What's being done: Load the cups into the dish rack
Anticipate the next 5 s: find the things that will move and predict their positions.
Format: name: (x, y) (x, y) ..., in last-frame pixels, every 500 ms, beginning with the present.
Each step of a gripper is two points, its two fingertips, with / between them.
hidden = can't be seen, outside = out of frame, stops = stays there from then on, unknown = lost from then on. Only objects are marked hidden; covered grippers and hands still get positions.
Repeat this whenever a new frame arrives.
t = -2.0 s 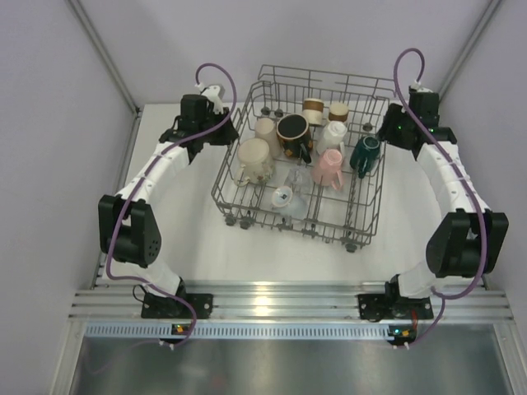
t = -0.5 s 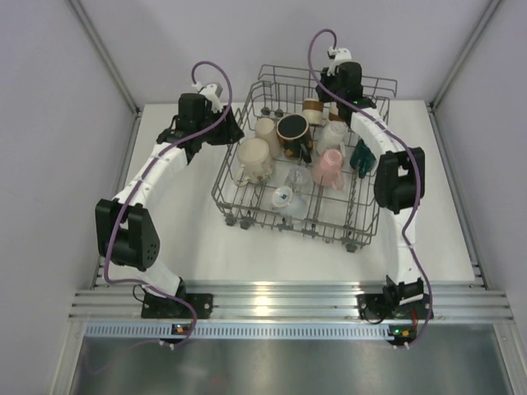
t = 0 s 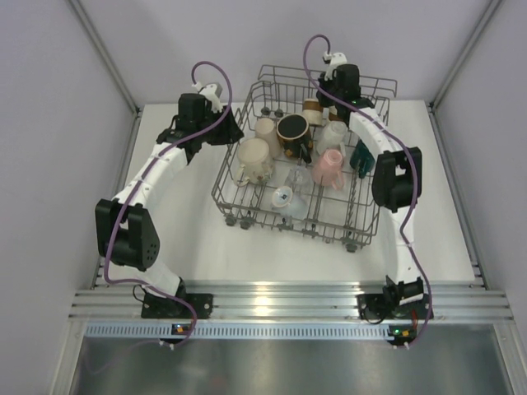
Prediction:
robot's right gripper: (315, 96)/(315, 96) (311, 98)/(311, 98) (309, 101)/(309, 101) (314, 103)/(314, 103) (317, 103)/(317, 103) (313, 105)/(313, 105) (308, 115)/(308, 115) (316, 119)/(316, 119) (318, 118)/(318, 118) (316, 120)/(316, 120) (307, 105)/(319, 95)

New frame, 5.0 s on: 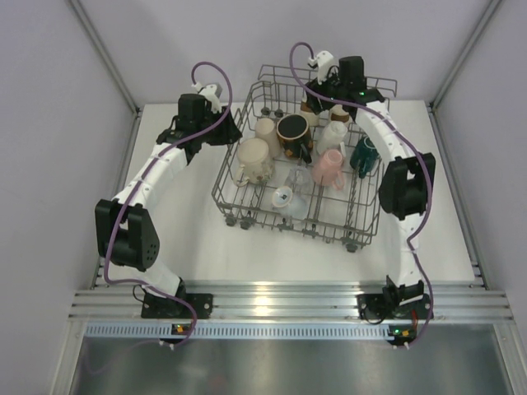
robot's right gripper: (307, 105)/(319, 95) (306, 107)/(314, 100) (308, 102)/(309, 101) (309, 105)/(309, 105) (310, 106)/(310, 106) (317, 123)/(317, 123) (311, 123)/(311, 123) (313, 124)/(313, 124) (316, 107)/(317, 106) (392, 100)/(405, 103) (388, 136)/(398, 140)

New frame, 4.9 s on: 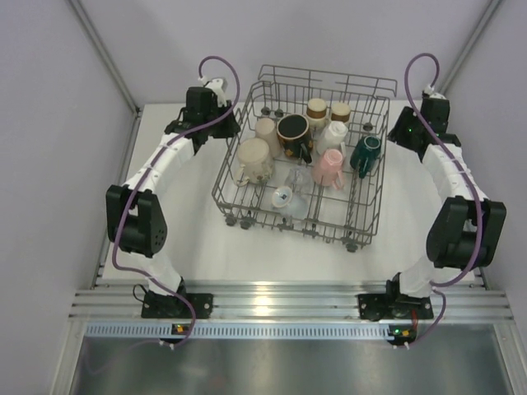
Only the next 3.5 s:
cream cup with brown band: (316, 113) (316, 113) (308, 110) (300, 101) (294, 100) stops
grey wire dish rack: (303, 158) (303, 158) (297, 154) (299, 143) stops
robot's left gripper: (234, 130)/(239, 130) (235, 130)/(236, 130) (230, 130)/(231, 130) (229, 126)/(230, 126) (222, 123)/(242, 115) (206, 105)/(231, 97) (216, 126)/(238, 125) (228, 139)/(249, 141)
robot's right gripper: (389, 135)/(399, 139) (385, 131)/(385, 131) (376, 111)/(376, 111) (364, 93)/(364, 93) (364, 98)/(374, 103) (390, 86)/(414, 98) (385, 114)/(409, 122) (375, 127)/(399, 133)

